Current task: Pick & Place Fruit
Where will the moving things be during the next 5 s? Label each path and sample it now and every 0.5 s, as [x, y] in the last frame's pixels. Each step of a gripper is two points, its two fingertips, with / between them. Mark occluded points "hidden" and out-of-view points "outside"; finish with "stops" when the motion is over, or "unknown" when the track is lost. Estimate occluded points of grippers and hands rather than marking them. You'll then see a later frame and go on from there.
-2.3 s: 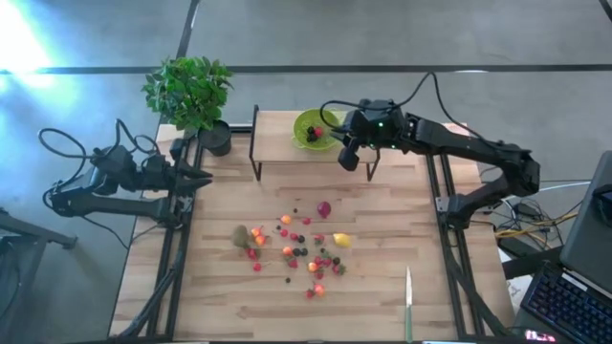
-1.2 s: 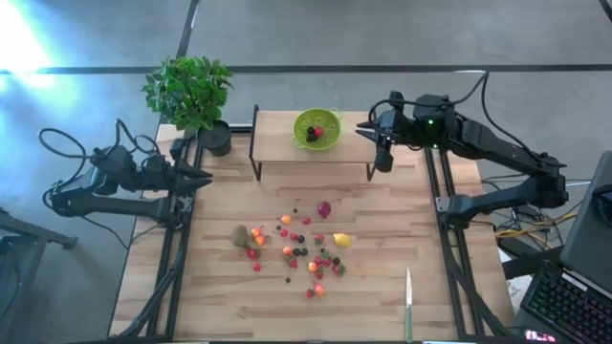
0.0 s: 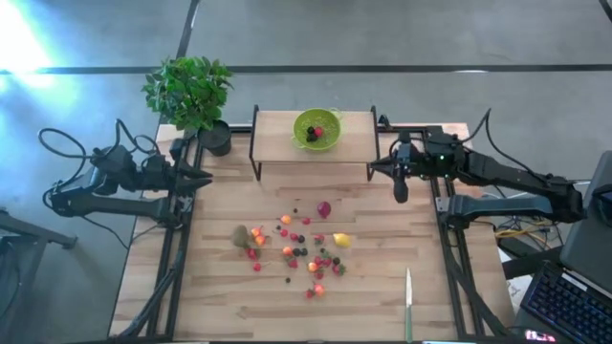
robot's right gripper: [370, 166]/[370, 165] [357, 167]/[357, 166] [352, 170]/[353, 167] [354, 170]/[356, 164] [344, 180]/[346, 171] [318, 190]/[321, 179] [311, 197]/[314, 184] [318, 195]/[322, 180] [326, 178]/[334, 162] [331, 159]/[342, 143] [330, 154]/[343, 136]

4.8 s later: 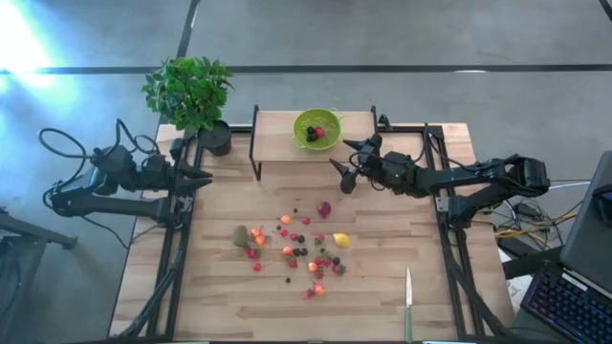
robot's right gripper: [330, 158]/[342, 141] [335, 143]/[350, 129] [320, 160]/[326, 144] [300, 172]/[305, 156] [306, 167]/[310, 153] [307, 196]/[308, 180] [313, 217]/[313, 199] [328, 212]/[332, 193] [327, 216]/[330, 200] [322, 217]/[325, 203] [321, 216]/[325, 201]

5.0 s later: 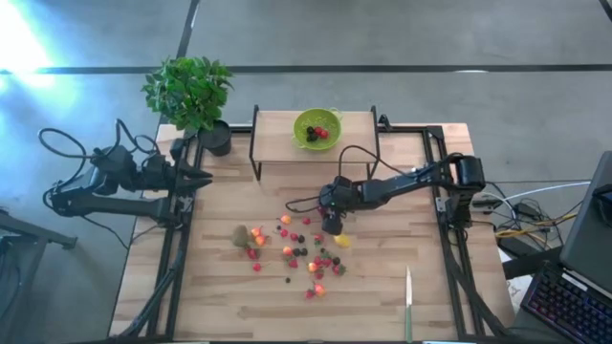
purple plum: [324, 209] [323, 209] [323, 209] [322, 209] [317, 202] [315, 168] [321, 135] [329, 129] [331, 129] [328, 132] [322, 138]
robot's right gripper: [321, 216]/[325, 201] [318, 214]/[323, 198] [319, 211]/[323, 199] [319, 213]/[322, 203] [313, 210]/[315, 199] [307, 168]/[310, 155] [319, 136]/[325, 126] [325, 135]/[331, 125] [326, 135]/[333, 125] [326, 136]/[334, 124] [319, 150]/[324, 133]

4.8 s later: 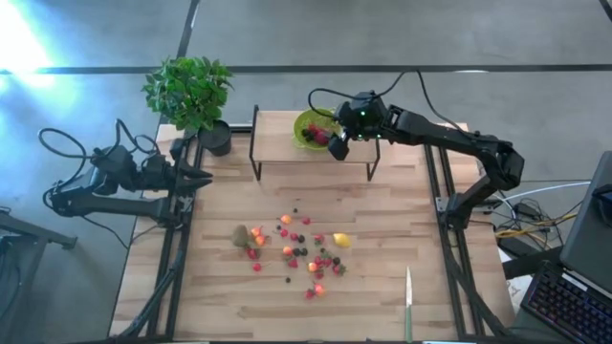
yellow lemon: [341, 240] [341, 240] [341, 240] [341, 240] [341, 240] [341, 240] [341, 240] [340, 240] [337, 227] [330, 195] [323, 164]
robot's right gripper: [322, 137]/[330, 122] [325, 187]/[326, 171] [341, 230]/[340, 216] [343, 240]/[343, 228] [341, 243]/[343, 229] [340, 243]/[342, 226] [339, 247]/[341, 232] [337, 248]/[339, 234] [337, 247]/[338, 235] [326, 237]/[327, 223] [314, 181]/[317, 167]

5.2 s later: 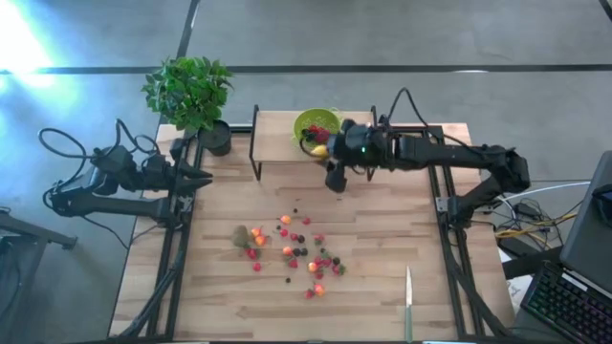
yellow lemon: [320, 151] [323, 131] [326, 123] [326, 122] [322, 130] stops
robot's right gripper: [316, 161]/[320, 148] [319, 137]/[325, 126] [322, 130]/[328, 121] [323, 129]/[330, 120] [321, 130]/[331, 117] [309, 147]/[314, 132] [318, 208]/[317, 194] [322, 235]/[319, 220] [323, 243]/[320, 226] [320, 247]/[317, 232] [319, 247]/[317, 235]

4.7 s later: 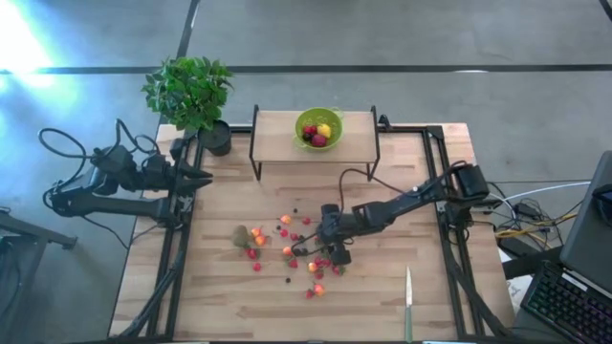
red strawberry: [318, 239] [318, 239] [318, 239] [312, 221] [303, 200] [311, 144] [325, 126] [329, 124] [329, 124] hidden [331, 139]
robot's right gripper: [320, 248]/[317, 234] [318, 247]/[317, 236] [317, 246]/[316, 238] [316, 244]/[314, 236] [300, 202]/[299, 193] [309, 144]/[311, 136] [323, 128]/[327, 122] [327, 128]/[331, 122] [327, 129]/[331, 122] [325, 133]/[331, 121] [322, 164]/[324, 152]

